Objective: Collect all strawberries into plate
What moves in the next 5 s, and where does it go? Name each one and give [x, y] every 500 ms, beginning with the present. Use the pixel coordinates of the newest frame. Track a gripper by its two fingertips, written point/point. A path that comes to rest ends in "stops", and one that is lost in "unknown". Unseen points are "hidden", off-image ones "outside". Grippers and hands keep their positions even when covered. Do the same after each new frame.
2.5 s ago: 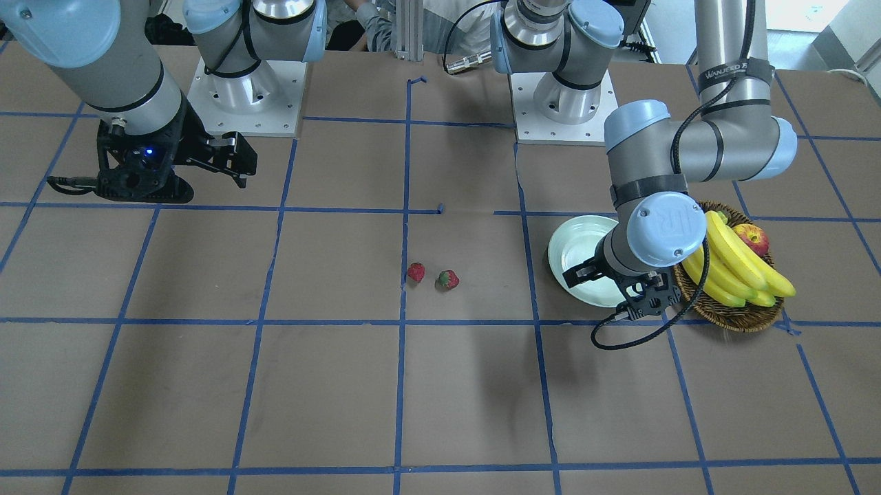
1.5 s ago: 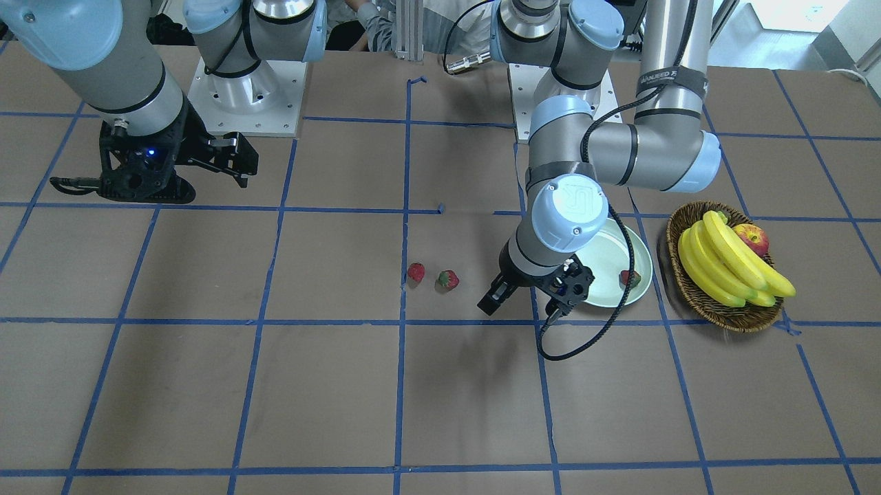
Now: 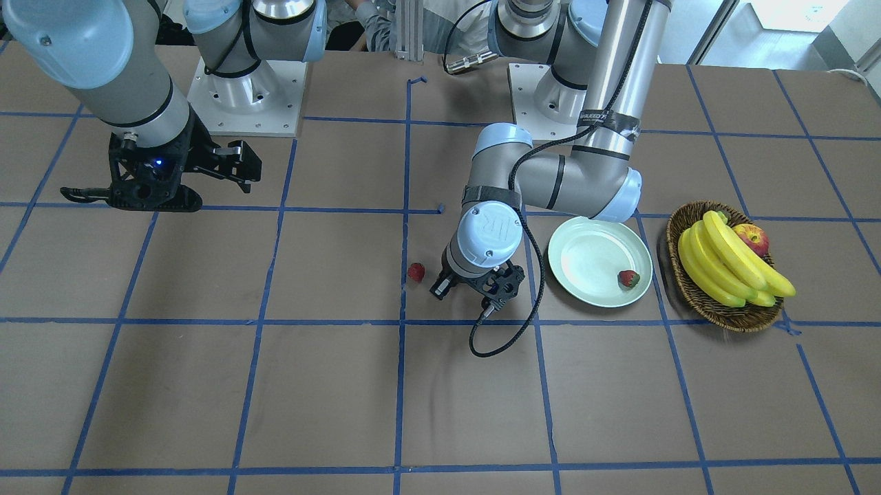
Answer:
robot's left gripper: [455, 266]/[437, 290] [459, 273]/[448, 286] [532, 268]/[519, 280] [596, 256]/[579, 264] [617, 254]/[574, 274] [582, 263]/[535, 282] [504, 267]/[456, 282] [453, 273]/[407, 284] [437, 274]/[394, 282] [430, 276]/[394, 284] [420, 280]/[402, 283]

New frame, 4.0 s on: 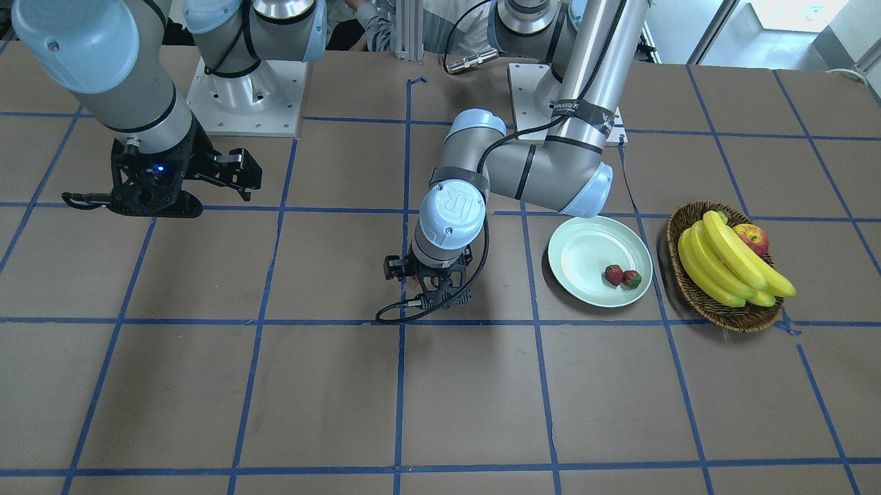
robot's left gripper: [437, 274]/[394, 282] [430, 276]/[394, 284] [420, 280]/[402, 283] [433, 283]/[415, 286] [522, 286]/[503, 287] [575, 272]/[557, 267] [595, 273]/[548, 260] [608, 281]/[554, 278] [627, 250]/[565, 251] [633, 198]/[567, 201] [616, 152]/[550, 152]
robot's right gripper: [247, 196]/[182, 194] [247, 196]/[183, 194] [247, 197]/[183, 195] [247, 198]/[183, 196] [247, 198]/[183, 196] [247, 198]/[183, 196] [247, 198]/[183, 196] [248, 197]/[184, 195] [252, 192]/[184, 190] [270, 184]/[200, 183] [272, 186]/[203, 186]

